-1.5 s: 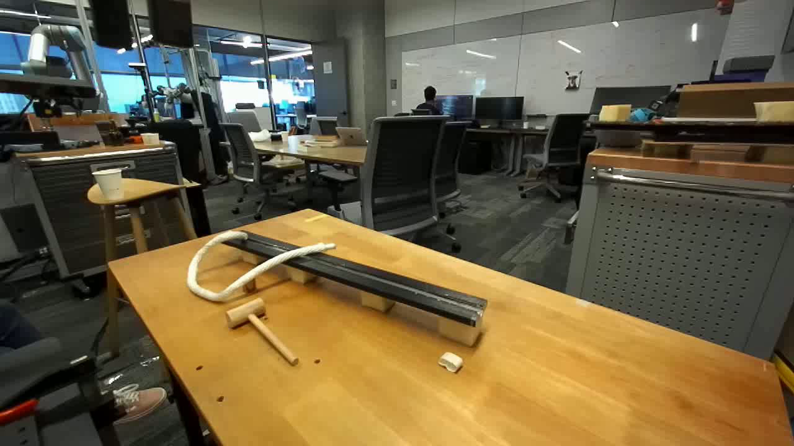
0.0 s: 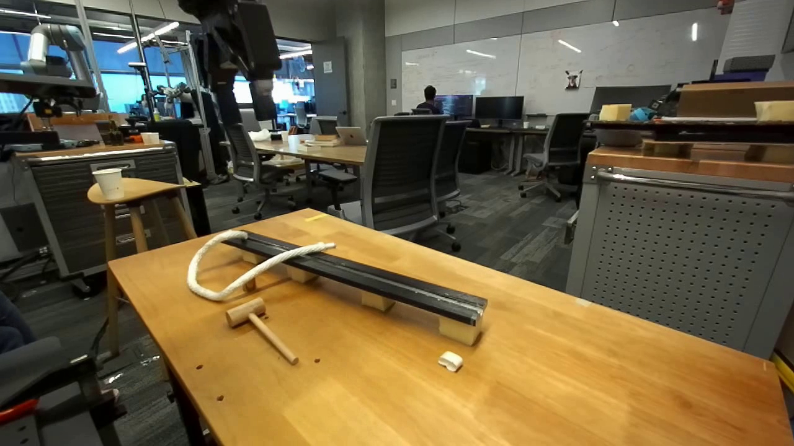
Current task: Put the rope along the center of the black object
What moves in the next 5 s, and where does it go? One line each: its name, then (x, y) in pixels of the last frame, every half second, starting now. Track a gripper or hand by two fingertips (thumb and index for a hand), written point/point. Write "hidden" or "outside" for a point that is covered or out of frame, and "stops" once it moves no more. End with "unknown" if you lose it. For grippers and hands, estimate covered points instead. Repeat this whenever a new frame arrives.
white rope: (243, 271) (243, 271) (243, 271) (243, 271) (243, 271) (243, 271) (243, 271) (243, 271) (258, 269) (294, 259) (330, 248)
human hand: outside outside outside (28, 273)/(57, 272) (27, 277)/(55, 276) (27, 280)/(54, 279) (25, 282)/(53, 280) (22, 281)/(49, 280) (19, 288)/(47, 288) (9, 312)/(26, 313) outside
gripper: (268, 119)/(235, 124) (281, 165)/(256, 165) (299, 200)/(278, 195) (309, 218)/(289, 210) (309, 240)/(290, 231) (304, 250)/(285, 241) (299, 254)/(290, 250) (297, 252)/(295, 251) (315, 246)/(314, 245) (359, 228)/(359, 227) (395, 227)/(395, 225)

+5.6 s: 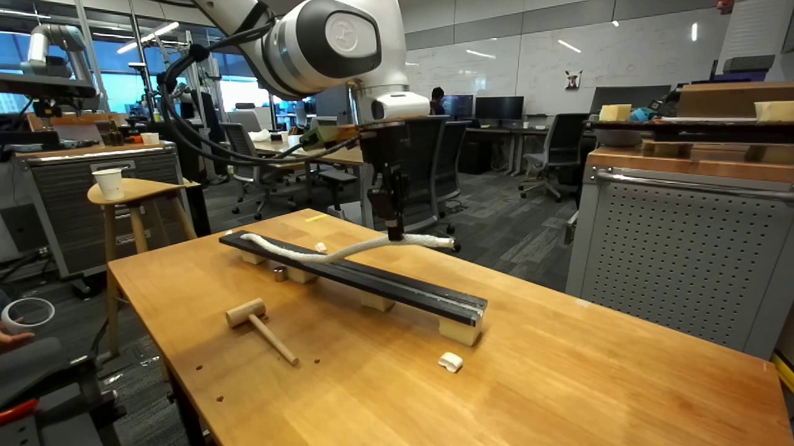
white rope: (344, 250) (344, 262) (356, 260) (353, 264) (350, 270) (353, 276) (359, 273) stops
human hand: (5, 332)/(34, 334) (25, 329)/(32, 341) (12, 338)/(17, 347) outside outside outside outside outside outside outside outside
gripper: (397, 240)/(399, 238) (398, 255)/(399, 254) (422, 263)/(424, 262) (416, 270)/(418, 268) (409, 281)/(411, 279) (417, 294)/(418, 293) (426, 290)/(427, 288) (432, 294)/(434, 292) (435, 295)/(436, 294) (434, 296)/(436, 294) (430, 302)/(444, 288)

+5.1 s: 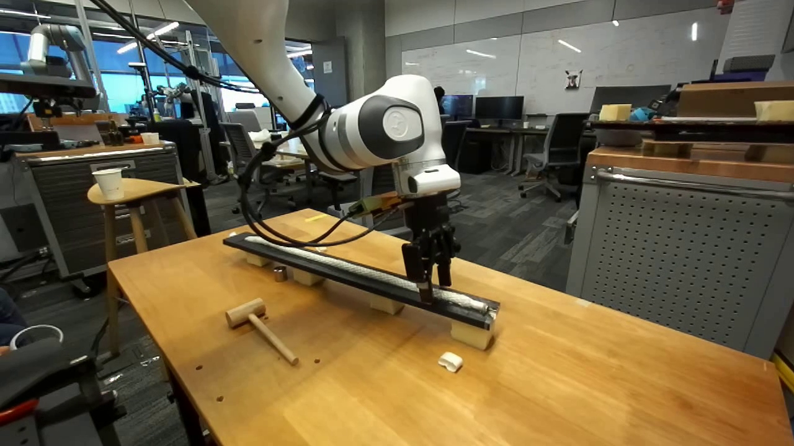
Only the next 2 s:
gripper: (430, 301)/(446, 287) (438, 273)/(455, 253) (404, 216)/(408, 200) (344, 178)/(336, 169) (307, 166)/(290, 162)

